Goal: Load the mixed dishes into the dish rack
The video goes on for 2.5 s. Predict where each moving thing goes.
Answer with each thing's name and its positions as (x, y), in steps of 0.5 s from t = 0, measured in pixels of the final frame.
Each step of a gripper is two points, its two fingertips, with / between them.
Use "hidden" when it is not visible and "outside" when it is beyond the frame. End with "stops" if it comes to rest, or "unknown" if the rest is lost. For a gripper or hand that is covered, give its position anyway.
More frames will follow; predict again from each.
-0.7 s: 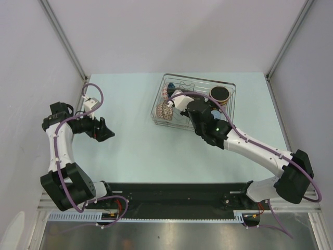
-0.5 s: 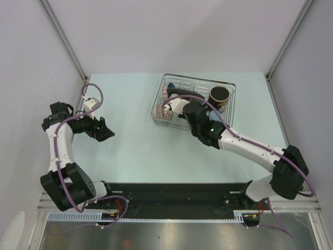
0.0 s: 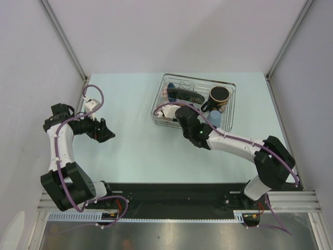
robot's left gripper: (104, 127)/(115, 135) (104, 127)/(115, 135) (104, 127)/(115, 135) (104, 127)/(115, 135) (107, 119)/(121, 127) (118, 119)/(133, 127)
robot's right gripper: (191, 105)/(191, 105) (186, 108)/(186, 108) (187, 111)/(189, 108) (184, 112)/(196, 99) (207, 113)/(229, 109) (204, 131)/(225, 130)

